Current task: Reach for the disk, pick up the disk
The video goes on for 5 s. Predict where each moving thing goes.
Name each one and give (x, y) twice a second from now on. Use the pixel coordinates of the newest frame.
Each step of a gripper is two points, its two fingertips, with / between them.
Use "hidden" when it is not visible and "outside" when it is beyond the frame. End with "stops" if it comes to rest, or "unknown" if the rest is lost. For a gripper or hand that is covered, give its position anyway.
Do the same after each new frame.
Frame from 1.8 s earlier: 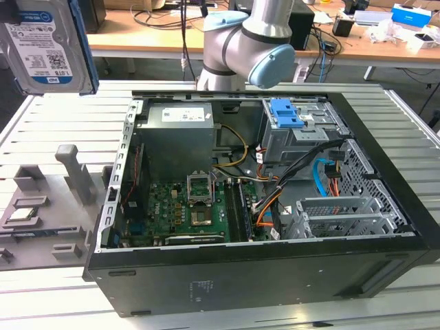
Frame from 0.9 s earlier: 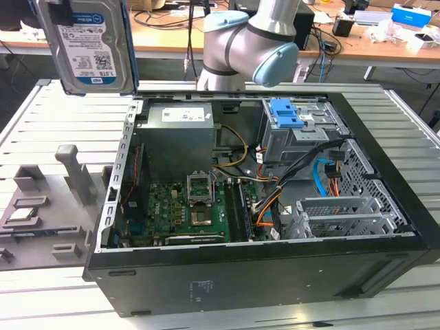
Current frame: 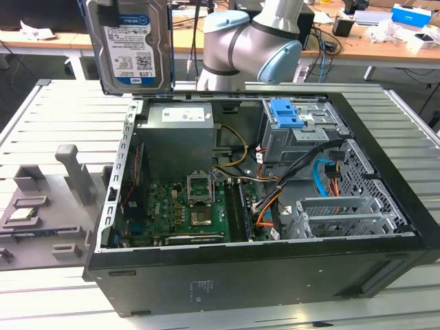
hard disk in blue caddy: (130, 43) (149, 43) (167, 43) (181, 43) (200, 43) (217, 43) (234, 43) (250, 44) (264, 44) (279, 44) (294, 45)
gripper: (108, 18)/(104, 26) (128, 19)/(125, 26) (151, 19)/(149, 27) (168, 20)/(168, 27) (187, 20)/(187, 28) (205, 21)/(206, 28) (220, 21)/(222, 29) (235, 22)/(237, 29) (250, 22)/(253, 30) (266, 23)/(270, 31) (285, 24)/(289, 31)

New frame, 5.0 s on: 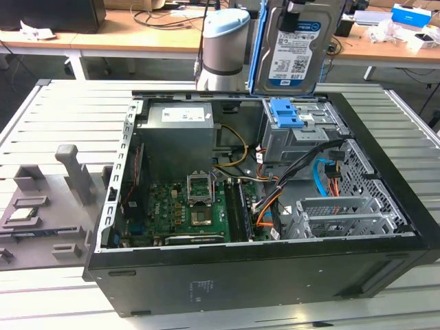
hard disk in blue caddy: (294, 45) (311, 45) (316, 45) (318, 45) (320, 47) (323, 51) (326, 55) (329, 60) (333, 64) (336, 68) (339, 71)
gripper: (285, 24)/(289, 31) (304, 24)/(309, 32) (307, 24)/(313, 32) (308, 25)/(314, 32) (309, 27)/(315, 35) (312, 31)/(319, 39) (316, 35)/(322, 44) (318, 39)/(325, 48) (322, 43)/(329, 53) (324, 47)/(332, 57) (327, 50)/(335, 60)

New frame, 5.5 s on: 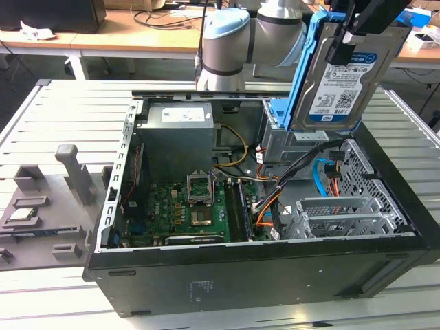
hard disk in blue caddy: (342, 75) (345, 80) (348, 84) (351, 89) (355, 94) (358, 98) (361, 101) (364, 106) (367, 111) (371, 116) (375, 121)
gripper: (330, 54)/(338, 64) (333, 57)/(341, 69) (336, 62)/(345, 74) (340, 67)/(349, 79) (343, 71)/(353, 84) (346, 74)/(356, 88) (349, 78)/(360, 92) (351, 82)/(363, 96) (355, 86)/(366, 101) (358, 90)/(370, 106) (362, 95)/(375, 112)

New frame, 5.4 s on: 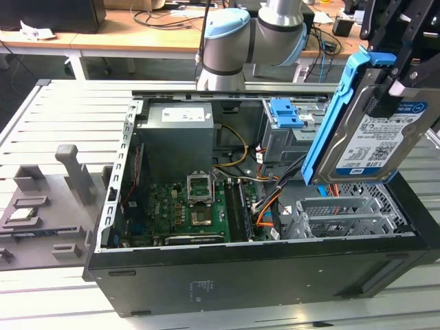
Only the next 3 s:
hard disk in blue caddy: (377, 125) (377, 132) (376, 140) (376, 147) (375, 153) (375, 157) (375, 161)
gripper: (364, 99)/(378, 116) (368, 106)/(382, 124) (365, 115)/(378, 133) (366, 123)/(378, 141) (364, 131)/(376, 149) (363, 137)/(374, 154) (365, 141)/(377, 158)

